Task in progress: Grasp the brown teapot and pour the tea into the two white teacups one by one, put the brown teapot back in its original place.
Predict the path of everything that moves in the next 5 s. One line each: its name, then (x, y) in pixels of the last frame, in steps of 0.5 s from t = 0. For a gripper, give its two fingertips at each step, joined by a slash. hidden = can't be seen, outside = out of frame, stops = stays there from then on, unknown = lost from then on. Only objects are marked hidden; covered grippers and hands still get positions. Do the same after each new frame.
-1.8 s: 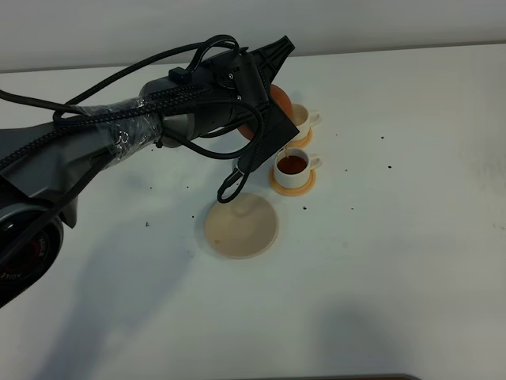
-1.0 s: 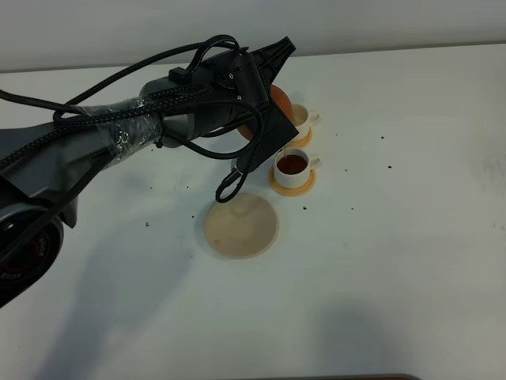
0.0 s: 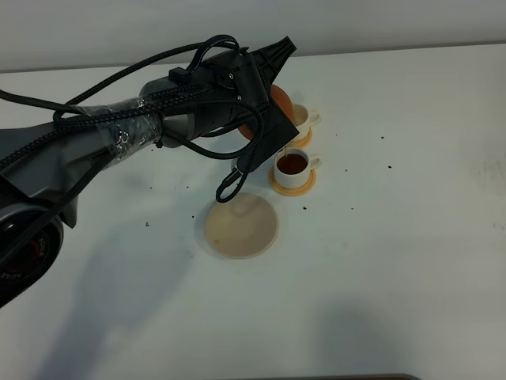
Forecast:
brown teapot: (266, 113) (260, 120) (244, 116) (232, 137) (229, 156) (223, 132) (216, 100) (224, 96) (238, 85) (240, 85) (242, 86)
black robot gripper: (245, 97)/(248, 104) (234, 106)/(237, 114) (212, 109)/(216, 116) (197, 140)/(203, 146) (195, 164)/(201, 171) (188, 141)/(194, 147) (179, 109)/(185, 115) (187, 101)/(193, 108) (202, 89)/(209, 95) (206, 86)/(212, 92) (209, 84)/(214, 90)

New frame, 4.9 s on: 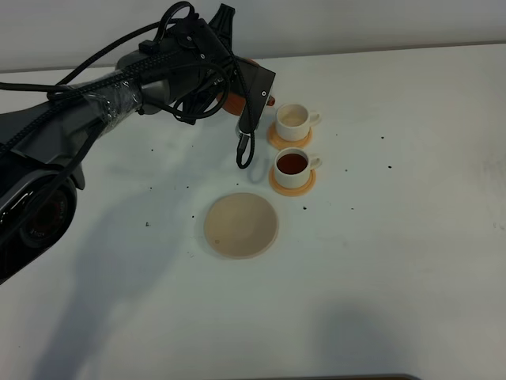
brown teapot: (240, 87) (247, 84) (254, 82) (257, 79) (259, 76) (261, 75) (263, 76) (266, 74) (269, 76) (272, 77) (274, 76)
black robot gripper: (207, 85)/(212, 91) (214, 81)/(219, 88) (221, 78)/(226, 84) (226, 74)/(230, 81) (229, 70)/(233, 76) (234, 66)/(239, 72) (238, 63)/(242, 70) (245, 60)/(249, 66) (250, 60)/(254, 66) (254, 60)/(258, 66) (257, 59)/(261, 65)

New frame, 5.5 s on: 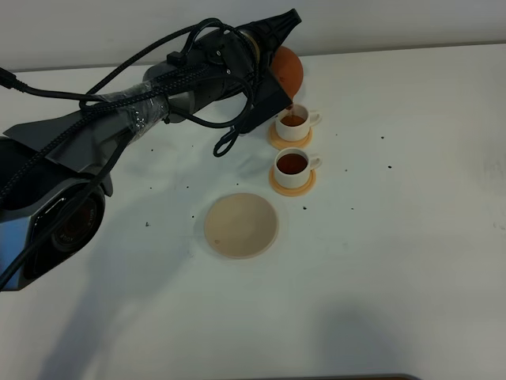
brown teapot: (277, 74) (276, 72) (279, 70) (280, 70) (282, 69) (284, 68) (286, 67) (286, 67) stops
black robot gripper: (259, 57)/(263, 63) (260, 55)/(264, 61) (264, 52)/(268, 59) (266, 51)/(270, 58) (268, 50)/(272, 57) (270, 50)/(274, 56) (272, 49)/(276, 55) (273, 49)/(277, 55) (274, 48)/(278, 55) stops

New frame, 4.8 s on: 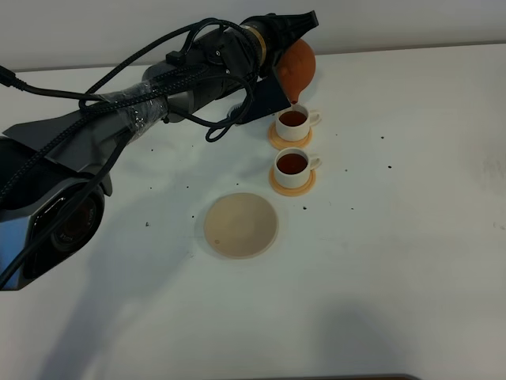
brown teapot: (289, 66) (290, 66) (290, 66) (291, 66) (292, 66) (293, 66) (278, 50) (246, 55) (238, 93) (237, 108) (232, 127)
black robot gripper: (277, 47)/(281, 54) (277, 47)/(281, 54) (277, 47)/(281, 54) (278, 47)/(282, 53) (278, 47)/(282, 53) (278, 47)/(282, 54) (257, 34)/(262, 41) (214, 49)/(219, 56) (204, 100)/(210, 106) (207, 122)/(215, 128) (203, 142)/(211, 147)

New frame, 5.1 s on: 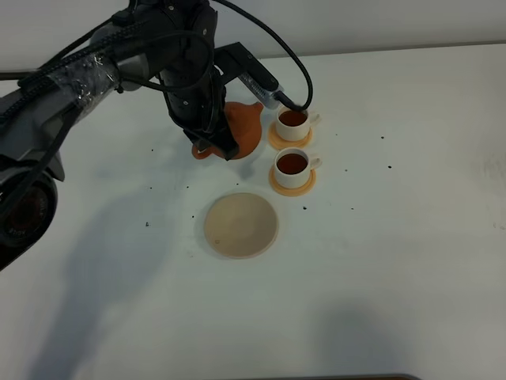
brown teapot: (231, 131) (228, 125) (223, 173) (228, 199) (235, 216) stops
black robot gripper: (202, 145)/(210, 150) (199, 142)/(207, 148) (193, 194)/(202, 200) (201, 224)/(210, 229) (209, 240)/(217, 245) (214, 238)/(223, 243) (207, 242)/(221, 248) (169, 267)/(194, 277) (73, 345)/(100, 359) outside outside

